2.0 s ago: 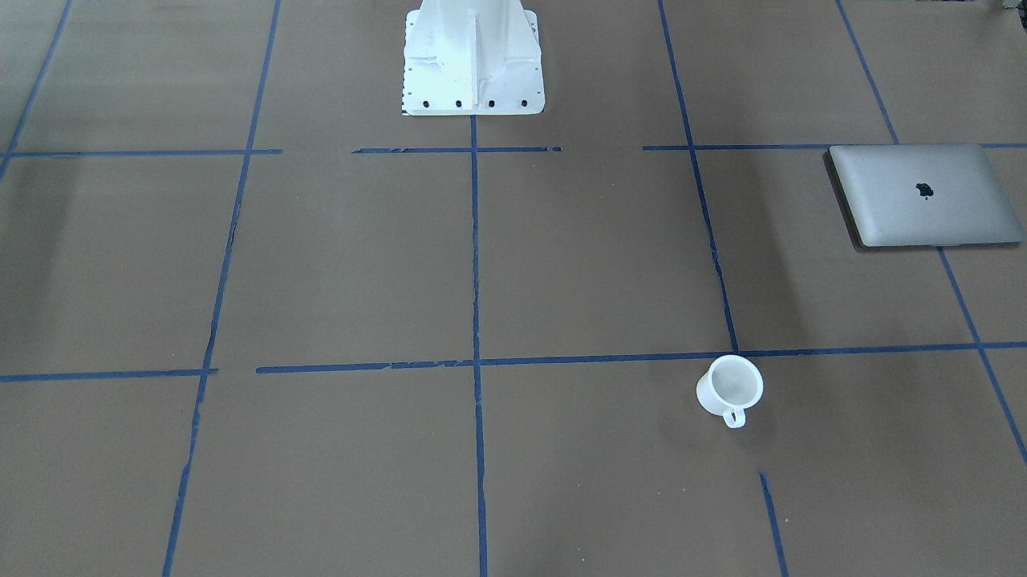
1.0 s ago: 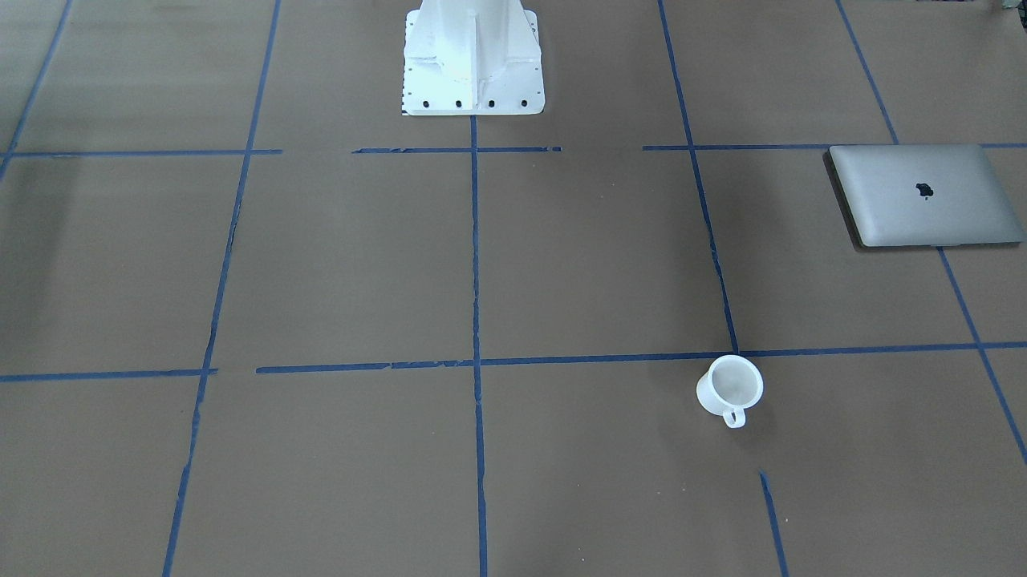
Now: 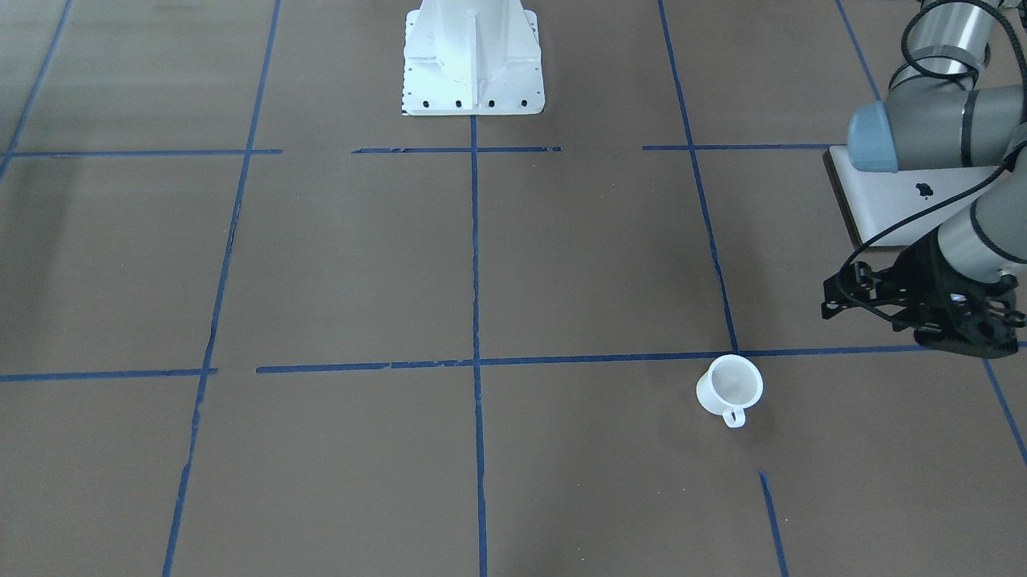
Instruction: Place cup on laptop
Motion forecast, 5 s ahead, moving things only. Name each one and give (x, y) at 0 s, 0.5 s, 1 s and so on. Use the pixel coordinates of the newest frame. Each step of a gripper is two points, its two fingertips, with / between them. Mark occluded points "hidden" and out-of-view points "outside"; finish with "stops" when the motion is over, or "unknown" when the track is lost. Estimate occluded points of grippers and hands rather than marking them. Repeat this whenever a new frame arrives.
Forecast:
white cup: (730, 389) (730, 389) (730, 389) (730, 389) (752, 373) (785, 347) (823, 314) (888, 229) (943, 160) (952, 166) (955, 171)
robot's left gripper: (892, 327)/(827, 314) (837, 393)/(770, 386) (785, 422)/(724, 417) (757, 420)/(706, 416) (735, 420)/(721, 419) (762, 425)/(752, 425) (832, 355)/(821, 355) (913, 256)/(902, 255) (951, 190)/(941, 190) (961, 194)/(952, 194) (964, 207)/(956, 207)

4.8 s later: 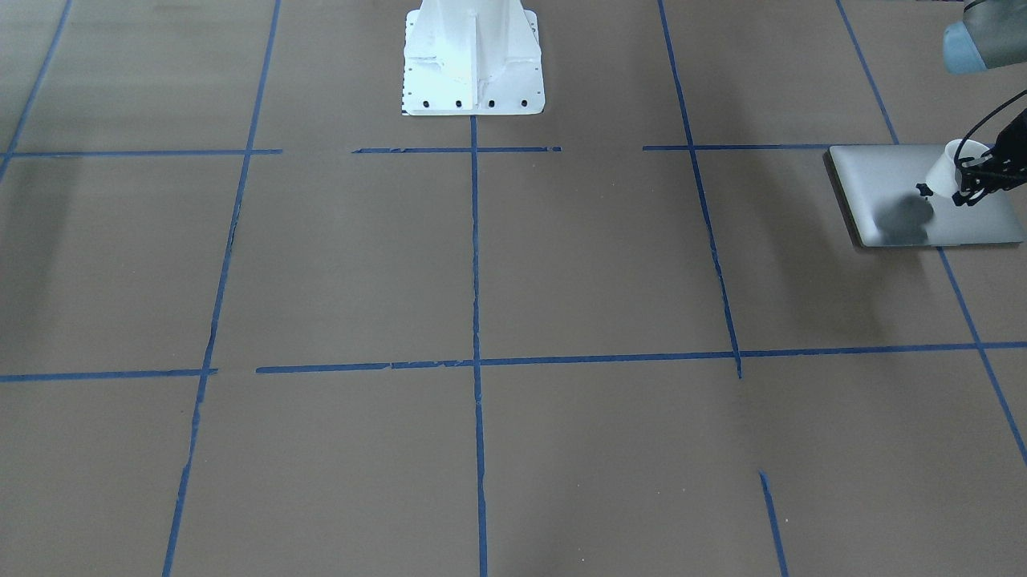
robot's left gripper: (964, 203)/(956, 203) (963, 208)/(955, 208) (962, 208)/(954, 209) (955, 207)/(947, 207) (964, 206)/(933, 207) (969, 216)/(921, 214) (1012, 229)/(958, 221) outside outside outside outside

